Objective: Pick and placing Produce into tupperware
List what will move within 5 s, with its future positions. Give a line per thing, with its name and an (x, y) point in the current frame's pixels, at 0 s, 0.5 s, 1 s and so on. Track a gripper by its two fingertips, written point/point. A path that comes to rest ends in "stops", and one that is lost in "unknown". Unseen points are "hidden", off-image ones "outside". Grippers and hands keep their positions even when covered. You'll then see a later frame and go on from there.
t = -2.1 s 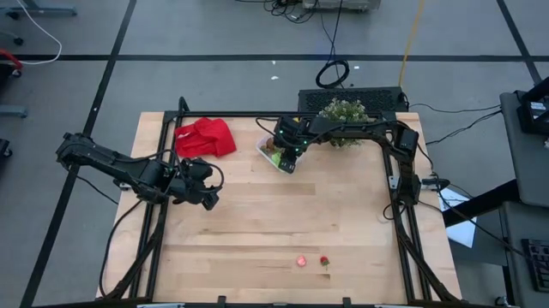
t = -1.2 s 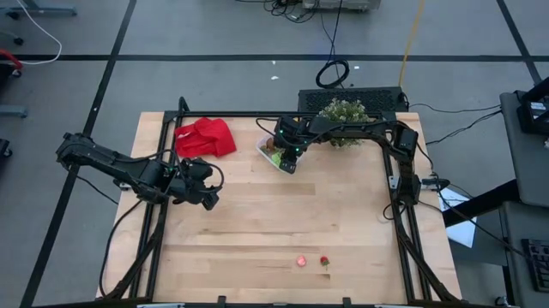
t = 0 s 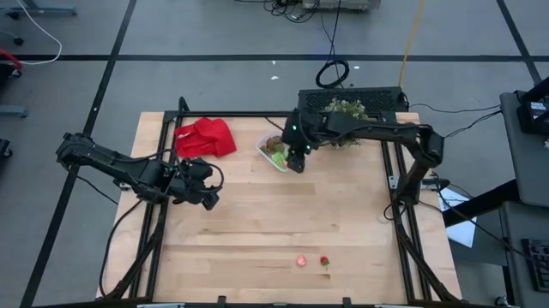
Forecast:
robot's right gripper: (284, 159)/(287, 151) (303, 211)/(305, 202) (318, 252)/(322, 242) (323, 264)/(327, 255) (322, 263)/(327, 255) (323, 264)/(329, 257) (321, 267)/(328, 261) stops

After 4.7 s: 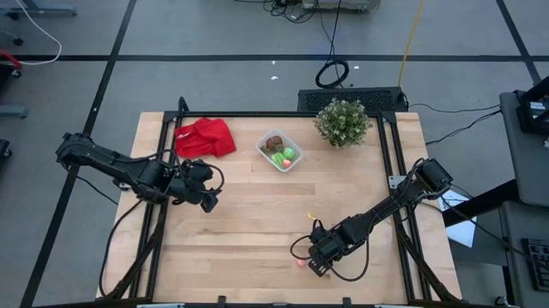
robot's right gripper: (320, 264)/(325, 259) (318, 263)/(321, 260) (316, 262)/(319, 258) (316, 250)/(318, 247) (301, 214)/(304, 211) (287, 159)/(289, 157) (278, 156)/(280, 154) (271, 155)/(273, 152) stops

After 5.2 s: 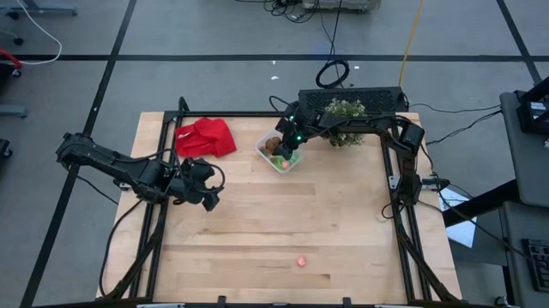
robot's left gripper: (215, 174)/(224, 188) (228, 185)/(235, 200) (260, 237)/(260, 254) (280, 247)/(281, 266) (293, 247)/(295, 265) (297, 249)/(300, 266) (298, 246)/(301, 263) (300, 242)/(303, 259) (301, 245)/(304, 261) (301, 243)/(304, 260) (301, 244)/(303, 254)
robot's right gripper: (272, 153)/(274, 150) (273, 163)/(273, 158) (301, 193)/(300, 186) (303, 192)/(302, 184) (310, 169)/(309, 162) stops

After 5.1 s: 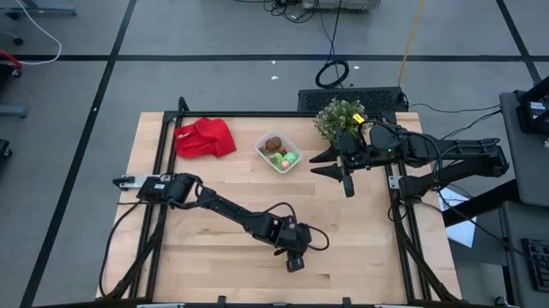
robot's left gripper: (301, 244)/(303, 253) (302, 246)/(304, 253) (302, 245)/(303, 251) (293, 220)/(294, 227) (282, 184)/(285, 190) (273, 158)/(276, 164) (274, 145)/(277, 150) (274, 146)/(277, 150) (278, 150)/(281, 155) stops

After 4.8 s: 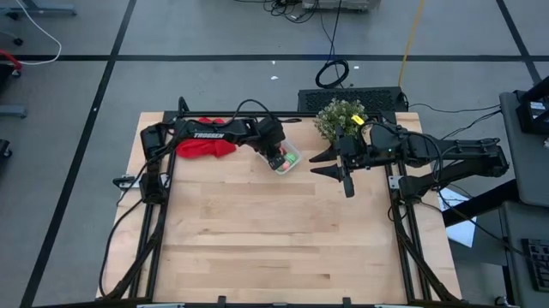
robot's left gripper: (277, 152)/(280, 156) (276, 150)/(280, 156) (276, 146)/(282, 154) (264, 131)/(270, 143) (233, 162)/(239, 178) (200, 192)/(205, 208) (208, 208)/(212, 221) (237, 206)/(239, 218) (229, 169)/(234, 181) (212, 169)/(216, 180) (213, 172)/(217, 183)
robot's right gripper: (310, 169)/(309, 161) (310, 169)/(309, 161) (310, 169)/(309, 161) (311, 170)/(310, 162) (320, 177)/(318, 169) (362, 201)/(358, 193) (366, 215)/(361, 208) (352, 205)/(348, 198) (346, 196)/(344, 190) (348, 188)/(346, 182) (347, 185)/(345, 178)

